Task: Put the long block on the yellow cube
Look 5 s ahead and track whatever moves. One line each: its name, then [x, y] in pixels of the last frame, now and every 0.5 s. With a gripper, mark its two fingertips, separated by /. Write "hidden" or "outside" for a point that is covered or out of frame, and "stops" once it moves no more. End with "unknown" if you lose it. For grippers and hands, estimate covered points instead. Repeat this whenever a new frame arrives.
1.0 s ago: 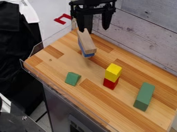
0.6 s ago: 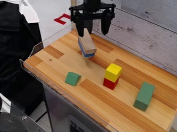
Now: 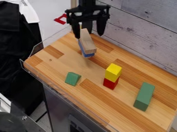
long natural wooden block: [87, 42] [87, 42] [86, 42] [86, 41] [85, 37] [98, 37] [113, 53] [111, 56] [113, 59] [114, 65] [114, 67]
black robot gripper: [78, 39]/[100, 36] [77, 45]/[99, 41] [79, 48]/[98, 44] [81, 49]/[96, 46] [80, 46]/[95, 43] [91, 45]/[108, 43] [103, 62]/[122, 63] [100, 63]/[118, 66] [102, 64]/[119, 69] [103, 70]/[120, 75] [103, 72]/[121, 78]

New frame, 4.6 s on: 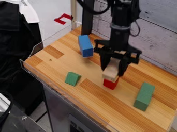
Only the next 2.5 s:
long natural wooden block: [114, 66] [114, 68] [114, 69] stops
black robot gripper: [104, 71]/[120, 76] [102, 72]/[121, 78] [101, 74]/[121, 80] [99, 72]/[122, 78] [97, 54]/[123, 60] [92, 38]/[119, 41]

